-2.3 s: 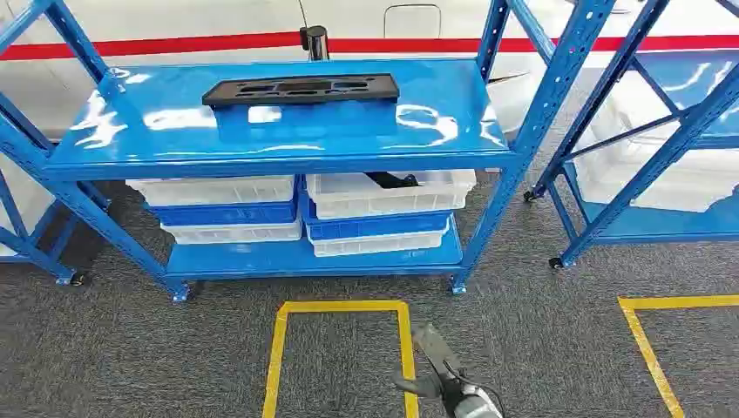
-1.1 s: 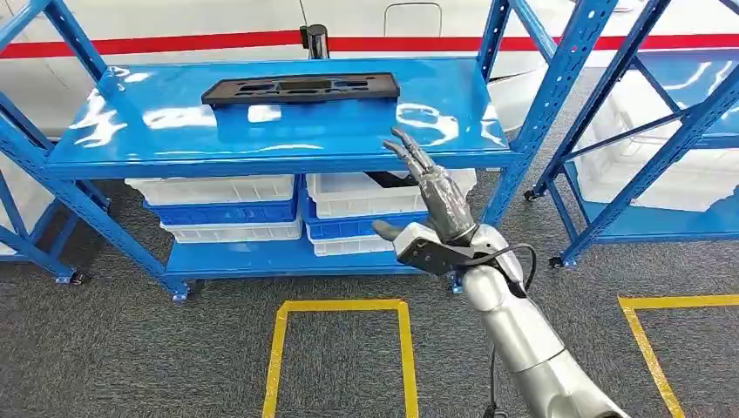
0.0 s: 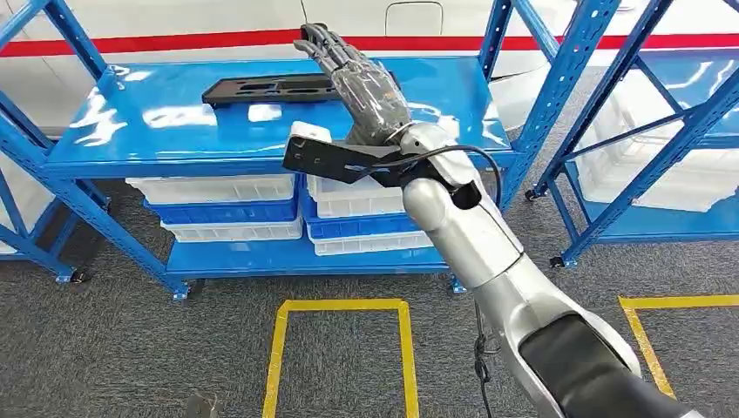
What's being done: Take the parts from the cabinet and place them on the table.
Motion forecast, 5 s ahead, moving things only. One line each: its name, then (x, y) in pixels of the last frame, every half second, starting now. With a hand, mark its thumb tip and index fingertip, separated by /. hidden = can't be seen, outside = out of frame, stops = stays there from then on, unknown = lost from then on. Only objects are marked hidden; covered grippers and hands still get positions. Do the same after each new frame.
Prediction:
black plastic license plate holder: (301, 89) (305, 92) (256, 103) (229, 141) (202, 176) (203, 185) (212, 191) (222, 192) (236, 189) (238, 187) (256, 184)
right robot hand: (326, 136)/(294, 44) (372, 92)/(338, 7) (372, 88)/(336, 2) (360, 98)/(329, 22) (349, 99)/(322, 28) (338, 92)/(307, 15) (324, 96)/(290, 15) (308, 115)/(271, 33) (274, 194)/(237, 121) (244, 253)/(210, 188) (242, 259)/(212, 195)

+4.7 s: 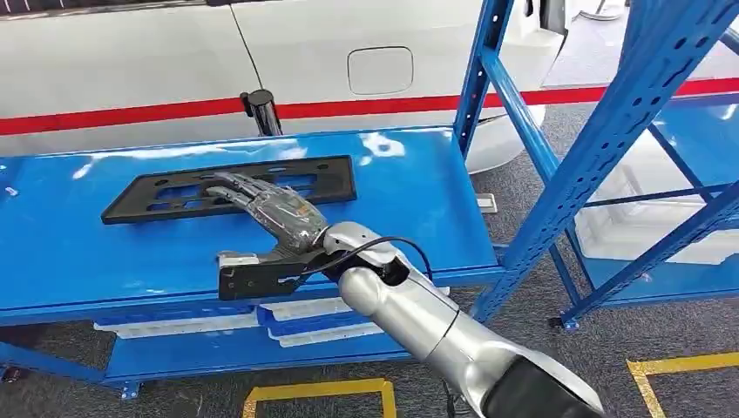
black plastic license plate holder: (232, 187) (273, 182) (284, 181) (289, 180) (292, 179) (291, 179) (290, 179) (289, 179) (289, 179) (289, 179) (278, 169)
right robot hand: (237, 255)/(206, 191) (246, 261)/(216, 197) (261, 250)/(238, 184) (278, 236)/(262, 167) (293, 224)/(283, 154) (303, 227)/(290, 161) (312, 229)/(298, 168) (324, 227)/(309, 172) (354, 208)/(341, 159) (384, 196)/(378, 159) (396, 183)/(394, 161)

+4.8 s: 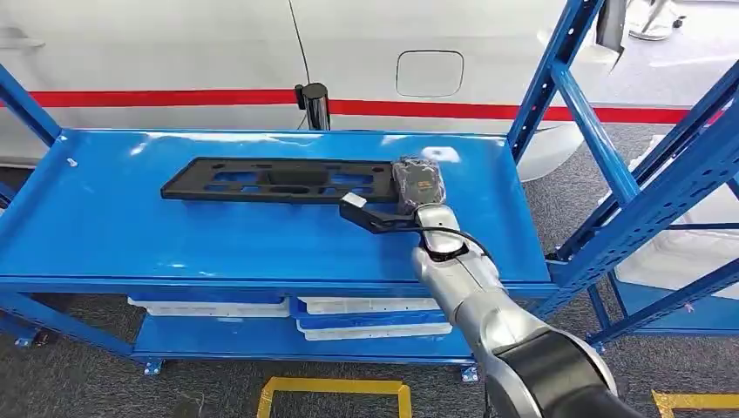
black plastic license plate holder: (289, 180) (261, 153) (234, 126) (212, 110) (209, 120) (214, 141) (212, 150) (204, 147) (199, 143) (194, 139) (215, 141)
right robot hand: (396, 192)/(395, 171) (396, 169)/(392, 146) (395, 146)/(389, 121) (403, 126)/(394, 95) (419, 124)/(407, 87) (423, 137)/(409, 102) (419, 138)/(404, 105) (413, 135)/(396, 101) (408, 128)/(391, 94) (403, 121)/(386, 87) (414, 137)/(398, 107)

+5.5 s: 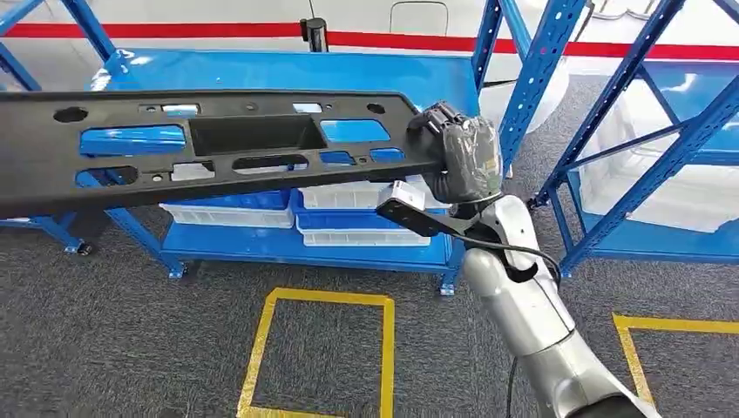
black plastic license plate holder: (237, 144) (242, 150) (246, 155) (248, 137) (242, 110) (219, 108) (224, 108) (222, 107) (228, 120) (245, 143) (274, 160)
right robot hand: (425, 154)/(411, 127) (427, 156)/(413, 129) (429, 159)/(415, 132) (431, 149)/(416, 122) (427, 130)/(411, 106) (411, 120)/(394, 96) (411, 118)/(395, 94) (408, 119)/(391, 94) (408, 127)/(392, 103) (419, 144)/(403, 120) (444, 169)/(429, 144)
human hand on the right: outside outside outside outside outside outside outside outside outside (27, 156)/(33, 158) (54, 145)/(65, 150)

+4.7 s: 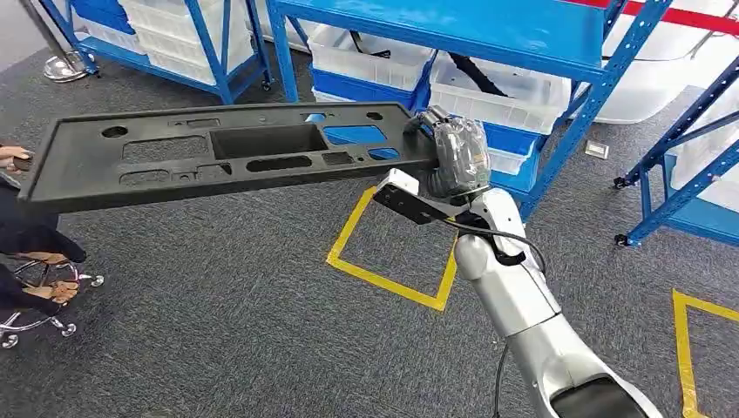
black plastic license plate holder: (252, 152) (289, 165) (286, 219) (240, 219) (229, 226) (222, 231) (219, 225) (260, 118) (258, 106) (256, 94) (253, 86)
right robot hand: (423, 151)/(408, 127) (458, 180)/(443, 155) (457, 217)/(441, 191) (420, 212)/(404, 187) (412, 220)/(396, 193) (408, 222)/(391, 195) (406, 212)/(389, 186) (440, 156)/(426, 130) (440, 140)/(425, 114) (439, 124)/(424, 97) (437, 110)/(422, 83)
human hand on the right: (27, 156)/(33, 158) (73, 139)/(87, 144) (143, 109)/(155, 117) (187, 96)/(196, 104) (255, 81)/(263, 90) (301, 79)/(307, 88) (356, 74)/(360, 83) (393, 72)/(397, 82) (437, 78)/(441, 89) (482, 85)/(485, 95) (526, 93)/(528, 104)

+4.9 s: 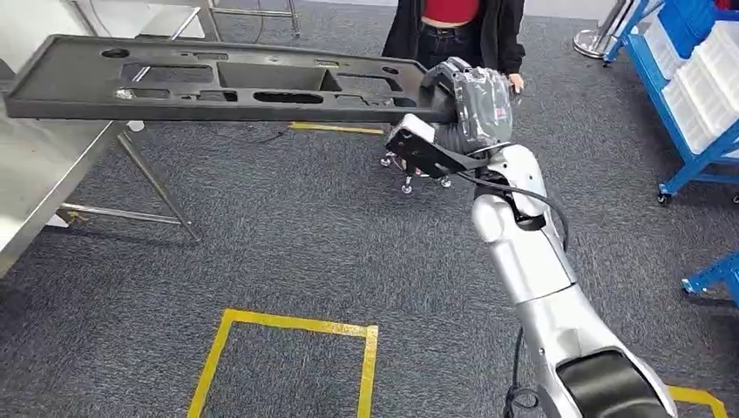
black plastic license plate holder: (254, 84) (248, 93) (247, 100) (271, 103) (268, 110) (271, 110) (250, 79) (244, 81) (251, 73) (280, 72) (313, 68)
right robot hand: (439, 111)/(424, 83) (430, 108)/(415, 82) (426, 108)/(411, 83) (440, 115)/(425, 91) (434, 118)/(418, 94) (436, 113)/(420, 89) (430, 92)/(414, 65) (426, 81)/(410, 54) (432, 79)/(416, 55) (453, 81)/(438, 60) (477, 74)/(462, 56)
human hand on the right: (517, 90)/(520, 100) (558, 104)/(560, 116) (602, 120)/(603, 133) (658, 143)/(655, 157) (702, 172)/(696, 187) outside outside outside outside outside outside

